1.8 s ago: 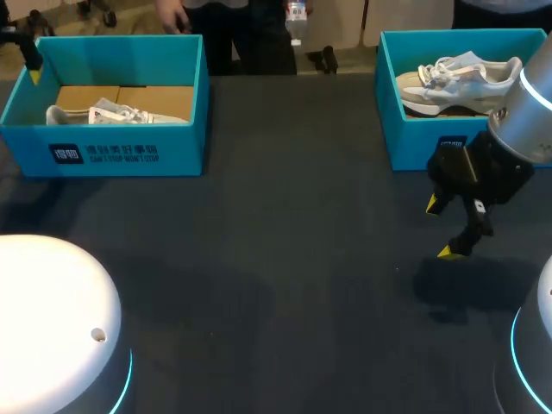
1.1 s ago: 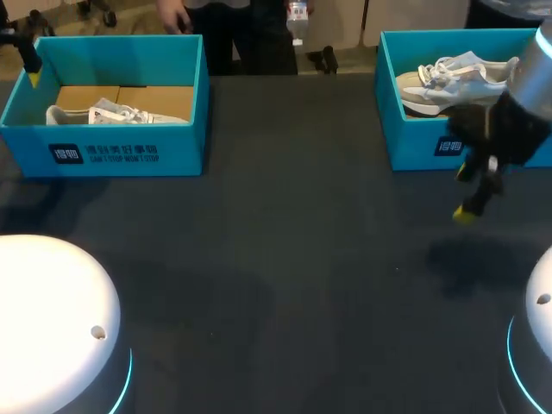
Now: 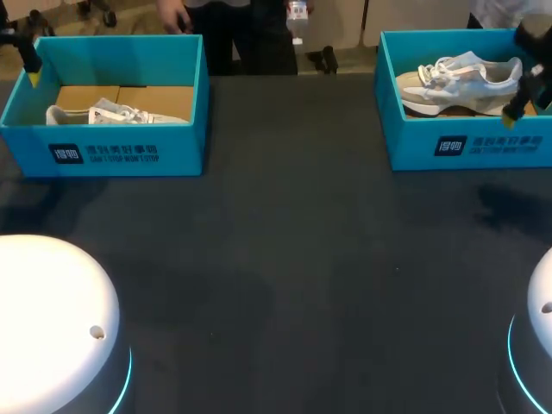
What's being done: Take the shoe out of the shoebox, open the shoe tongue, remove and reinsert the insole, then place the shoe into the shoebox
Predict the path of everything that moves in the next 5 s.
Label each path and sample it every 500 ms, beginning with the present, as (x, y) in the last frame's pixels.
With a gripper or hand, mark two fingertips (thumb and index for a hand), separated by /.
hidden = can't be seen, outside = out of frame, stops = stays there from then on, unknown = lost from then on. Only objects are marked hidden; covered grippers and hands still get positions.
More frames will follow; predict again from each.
clear plastic water bottle: (297, 13) (297, 12) (297, 12) (297, 11) (292, 12) (277, 15) hidden hidden hidden (303, 9) (292, 6)
hand on the left: (189, 26)/(181, 34) (189, 26)/(181, 34) (189, 26)/(181, 34) (189, 26)/(181, 34) (188, 25)/(181, 34) (189, 25)/(184, 34) outside outside (160, 16)/(153, 23) outside outside
hand on the right: (286, 9)/(309, 13) (286, 8)/(309, 12) (287, 8)/(309, 12) (287, 8)/(310, 11) (284, 7)/(304, 14) (276, 3)/(289, 20) outside outside outside (294, 1)/(317, 5) outside
robot's right gripper: (507, 126)/(538, 108) (526, 68)/outside (527, 49)/outside (518, 37)/outside (502, 42)/(545, 38) (506, 45)/(548, 40) (500, 62)/(540, 53) (501, 74)/(539, 65) (498, 81)/(534, 73) (495, 86)/(529, 79) (496, 90)/(527, 84)

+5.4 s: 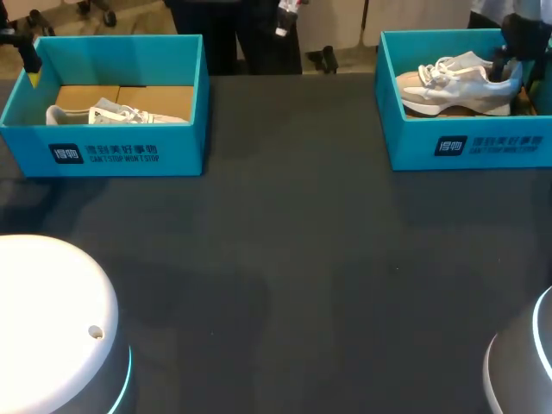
white and beige sneaker: (460, 85) (457, 86) (463, 79) (472, 64) (477, 42) (478, 16) (465, 20) (448, 33) (430, 46) (409, 81) (387, 116)
robot's right gripper: (497, 93)/(526, 90) (508, 91)/(517, 90) (516, 84)/(523, 83) (528, 71)/(534, 70) (544, 45)/(550, 44) outside (531, 4)/(540, 2) (528, 8)/(537, 6) (514, 34)/(524, 32) (480, 77)/(489, 75) (483, 89)/(493, 87)

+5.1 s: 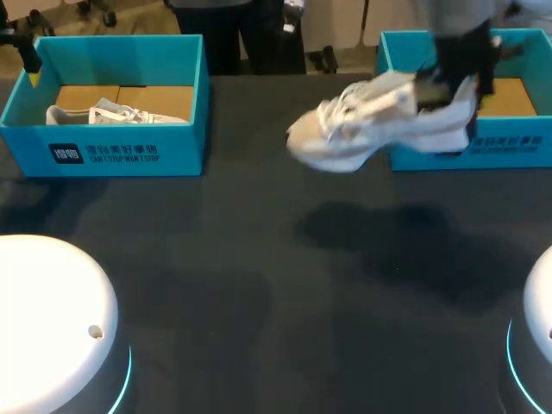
white and beige sneaker: (383, 123) (332, 195) (315, 218) (270, 253) (264, 258) (271, 268) (275, 274) (273, 279) (269, 285) stops
clear plastic water bottle: (293, 4) (293, 4) (293, 4) (295, 4) (296, 4) (298, 4) (307, 16) (308, 29) (287, 21) (276, 55) (272, 52)
hand on the left: outside outside outside outside outside outside outside outside outside (257, 31)/(267, 47) (249, 19)/(260, 35)
hand on the right: outside outside outside outside outside outside outside (316, 12)/(329, 34) (318, 7)/(327, 41) (380, 4)/(386, 10) outside
robot's right gripper: (471, 108)/(480, 106) (420, 187)/(429, 186) (404, 202)/(413, 200) (357, 240)/(365, 238) (348, 253)/(356, 252) (356, 261)/(363, 260) (356, 273)/(364, 273) (355, 277)/(362, 276) (348, 281)/(358, 279) (319, 266)/(365, 261) (324, 247)/(369, 231)

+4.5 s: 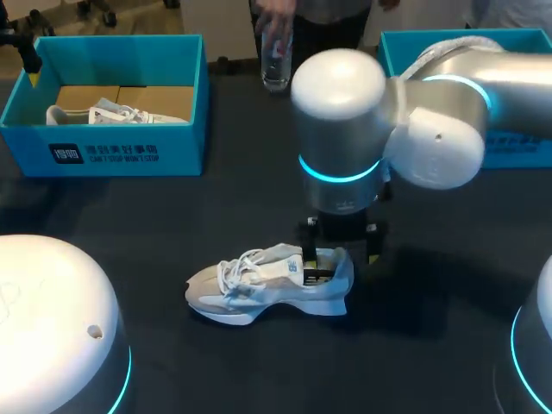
clear plastic water bottle: (276, 55) (272, 52) (268, 54) stops
hand on the left: (257, 31)/(267, 47) (249, 19)/(260, 35) (248, 26)/(258, 43) (246, 29)/(256, 46) stops
hand on the right: (380, 4)/(386, 10) outside (361, 34)/(369, 43) (359, 35)/(368, 44) (360, 33)/(368, 43) (360, 36)/(367, 44) (360, 36)/(367, 45) (358, 37)/(366, 46) (356, 36)/(364, 46) stops
robot's right gripper: (319, 266)/(365, 261) (324, 247)/(369, 231) (353, 249)/(386, 221) (382, 262)/(388, 227) (391, 270)/(379, 230) (404, 277)/(394, 240) (417, 290)/(409, 251) (412, 290)/(405, 251) (392, 295)/(389, 256) (376, 299)/(375, 261) (354, 300)/(354, 262)

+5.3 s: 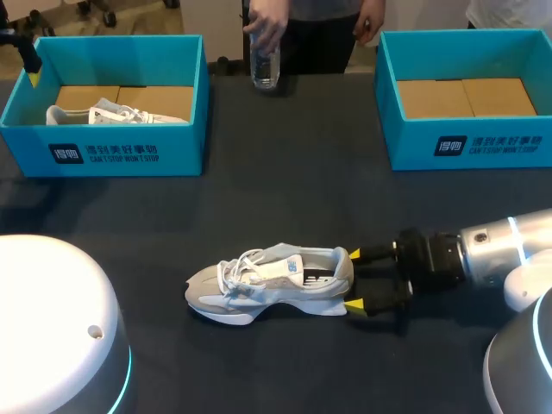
robot's left gripper: (33, 83)/outside (33, 83)/outside (33, 83)/outside (33, 83)/outside (33, 83)/outside (33, 83)/outside (33, 83)/outside (39, 85)/outside (56, 88)/(3, 100) (83, 115)/(39, 134) (80, 124)/(57, 147)
robot's right gripper: (345, 306)/(344, 267) (336, 304)/(336, 267) (333, 304)/(332, 266) (325, 304)/(324, 267) (319, 306)/(318, 268) (316, 304)/(317, 268) stops

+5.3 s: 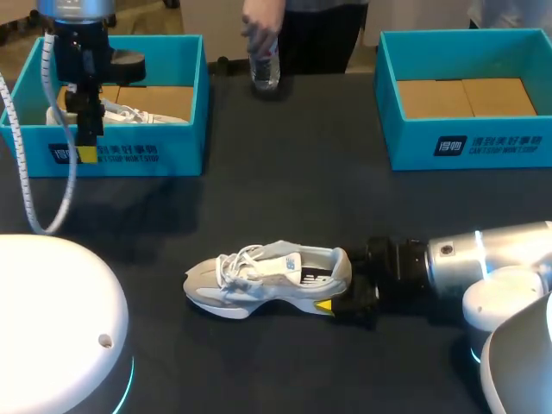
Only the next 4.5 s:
robot's left gripper: (97, 138)/(91, 161) (87, 140)/(106, 157) (85, 156)/(123, 161) (100, 184)/(150, 183) (109, 191)/(160, 189) (149, 213)/(199, 217) (178, 236)/(229, 244) (197, 253)/(248, 255) (221, 265)/(273, 268) (241, 269)/(291, 267)

